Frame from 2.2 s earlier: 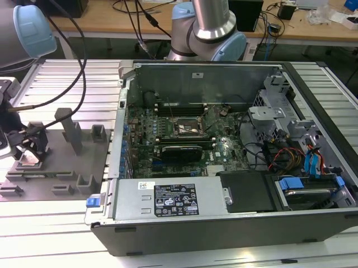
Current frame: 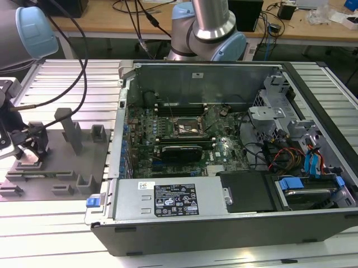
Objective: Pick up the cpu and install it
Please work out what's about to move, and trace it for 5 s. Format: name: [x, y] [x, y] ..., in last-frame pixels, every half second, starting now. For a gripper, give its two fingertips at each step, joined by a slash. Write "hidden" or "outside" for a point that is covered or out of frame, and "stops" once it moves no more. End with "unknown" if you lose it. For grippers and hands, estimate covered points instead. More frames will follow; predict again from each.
silver square CPU: [30, 157] [29, 157] [29, 156] [29, 156] [27, 155] [26, 153] [25, 152] [23, 151] [22, 149] [20, 147] [18, 145]
gripper: [42, 157]/[24, 158] [42, 156]/[23, 157] [42, 156]/[23, 157] [41, 156]/[23, 156] [40, 155]/[21, 155] [40, 154]/[21, 154] [39, 153]/[20, 153] [38, 151]/[18, 151] [36, 149]/[17, 149] [35, 146]/[15, 146] [33, 144]/[13, 144]

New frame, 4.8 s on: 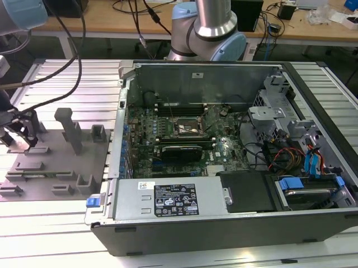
silver square CPU: [19, 146] [17, 144] [15, 142] [14, 140] [13, 139] [12, 138] [11, 137] [10, 135] [9, 134] [8, 133] [7, 131]
gripper: [34, 145]/[14, 145] [32, 143]/[12, 143] [31, 140]/[10, 140] [30, 139]/[9, 139] [29, 138]/[8, 138] [28, 137]/[7, 137] [27, 135]/[6, 135] [26, 134]/[5, 134] [26, 133]/[4, 133] [25, 132]/[3, 132] [24, 131]/[2, 131]

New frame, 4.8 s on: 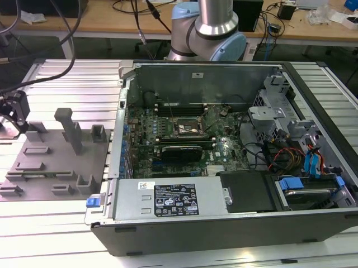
silver square CPU: [8, 132] [7, 130] [6, 129] [4, 128] [3, 125] [2, 123] [1, 120] [0, 118] [0, 114] hidden hidden
gripper: [24, 131]/[3, 131] [23, 130]/[2, 130] [22, 129]/[0, 129] [22, 128]/outside [21, 126]/outside [19, 125]/outside [18, 122]/outside [14, 117]/outside [12, 114]/outside [9, 111]/outside [8, 108]/outside

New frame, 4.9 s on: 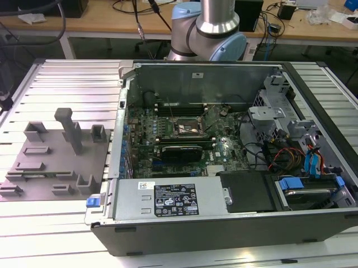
gripper: [8, 109]/outside [6, 107]/outside [5, 105]/outside [3, 102]/outside [2, 100]/outside outside outside outside outside outside outside

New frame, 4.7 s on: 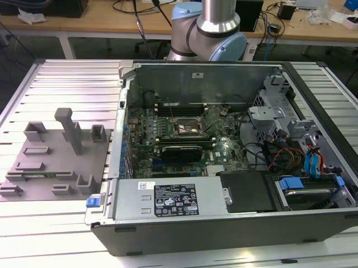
gripper: outside outside outside outside outside outside [4, 81]/outside [6, 81]/outside [8, 81]/outside [12, 81]/outside [14, 81]/outside

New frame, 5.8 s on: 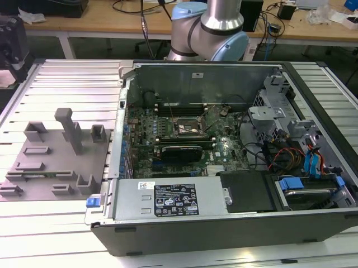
silver square CPU: [2, 79] [9, 79] [13, 79] [18, 79] [24, 79] [28, 79] [34, 79] [41, 79] [47, 79] [54, 79] [60, 79]
gripper: [23, 81]/outside [30, 81]/[3, 81] [33, 81]/[7, 81] [38, 81]/[12, 81] [43, 81]/[16, 81] [47, 81]/[21, 81] [52, 81]/[25, 81] [58, 81]/[31, 81] [66, 81]/[39, 81] [73, 81]/[47, 81] [78, 81]/[52, 81]

